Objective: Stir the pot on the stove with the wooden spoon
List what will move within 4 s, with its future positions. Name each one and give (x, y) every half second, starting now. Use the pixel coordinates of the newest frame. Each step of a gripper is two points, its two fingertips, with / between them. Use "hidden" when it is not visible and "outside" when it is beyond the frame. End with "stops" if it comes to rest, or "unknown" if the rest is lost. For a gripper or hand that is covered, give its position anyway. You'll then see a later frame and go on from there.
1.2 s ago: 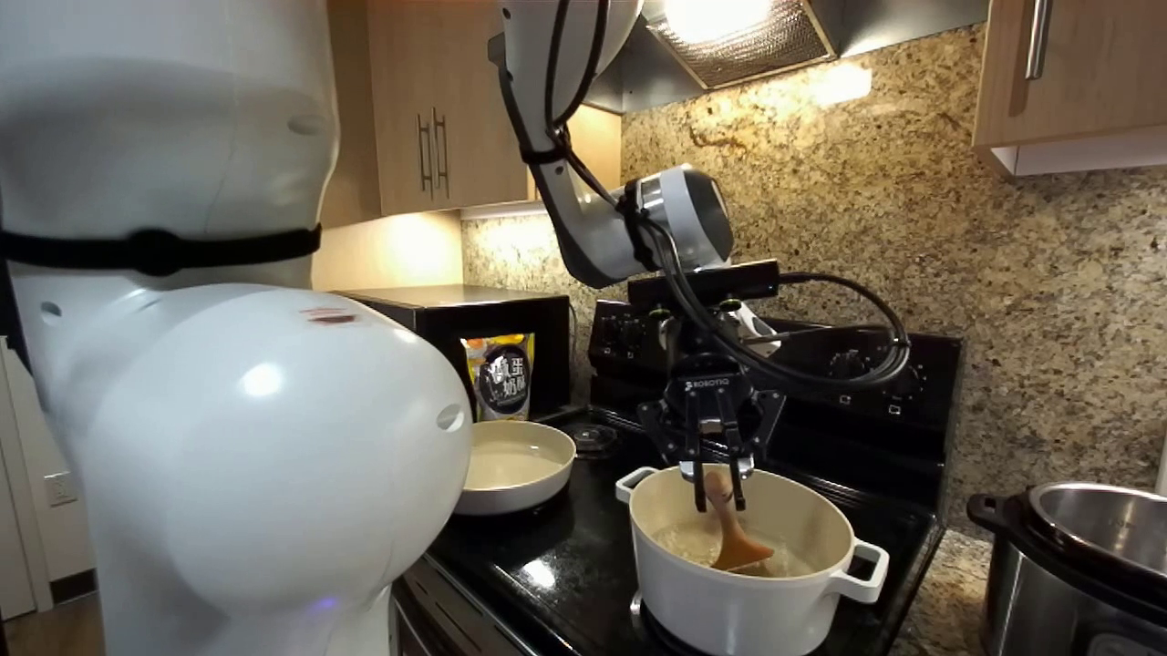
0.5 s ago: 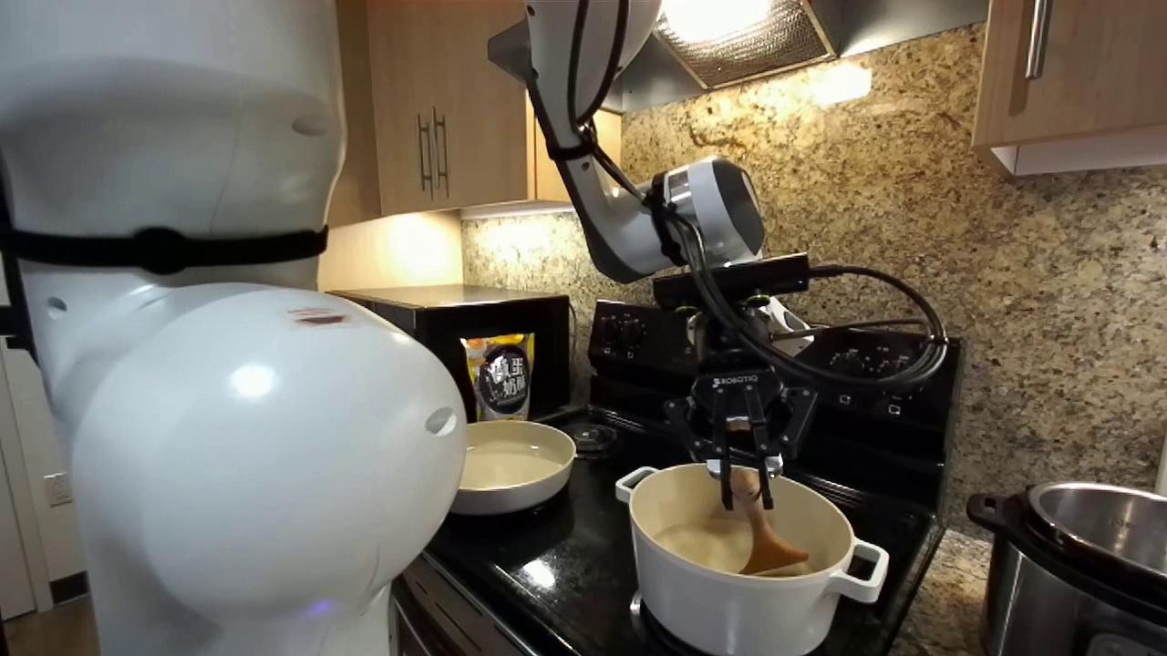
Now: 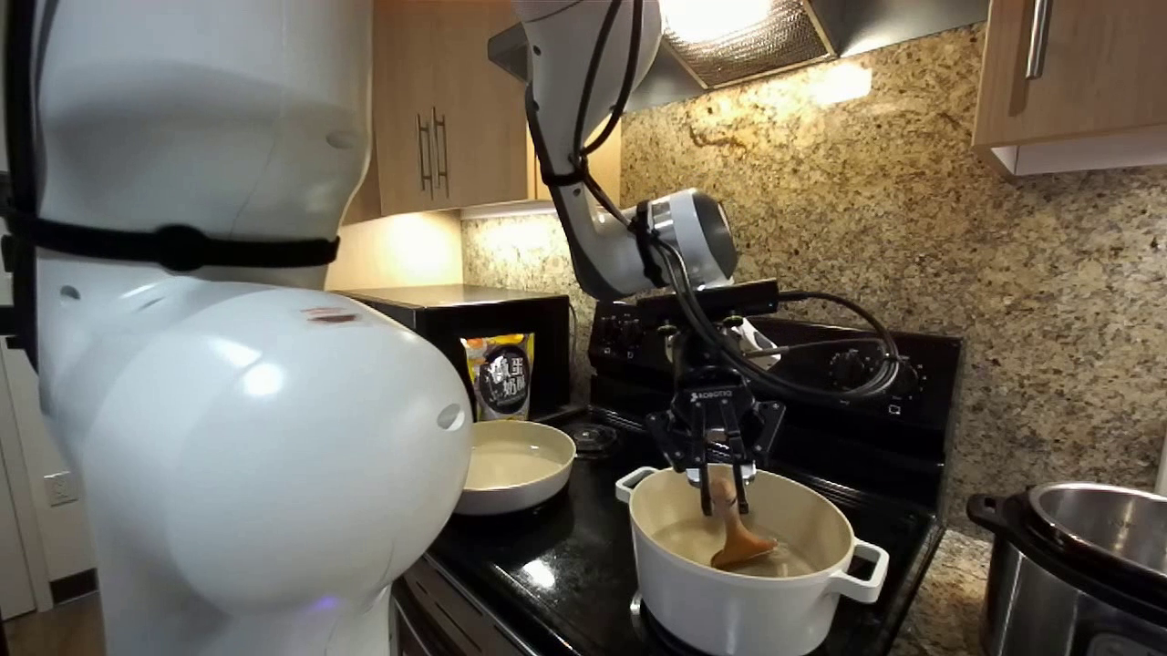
wooden spoon: (737, 530) (701, 522) (720, 528) (744, 535) (740, 543) (736, 555) stops
gripper: (744, 510)/(715, 512) (713, 504)/(686, 507) (715, 503)/(686, 506) (747, 510)/(716, 512) (746, 527)/(714, 526) (724, 559)/(694, 554) (728, 570)/(672, 555) (731, 531)/(638, 503) (701, 488)/(609, 459)

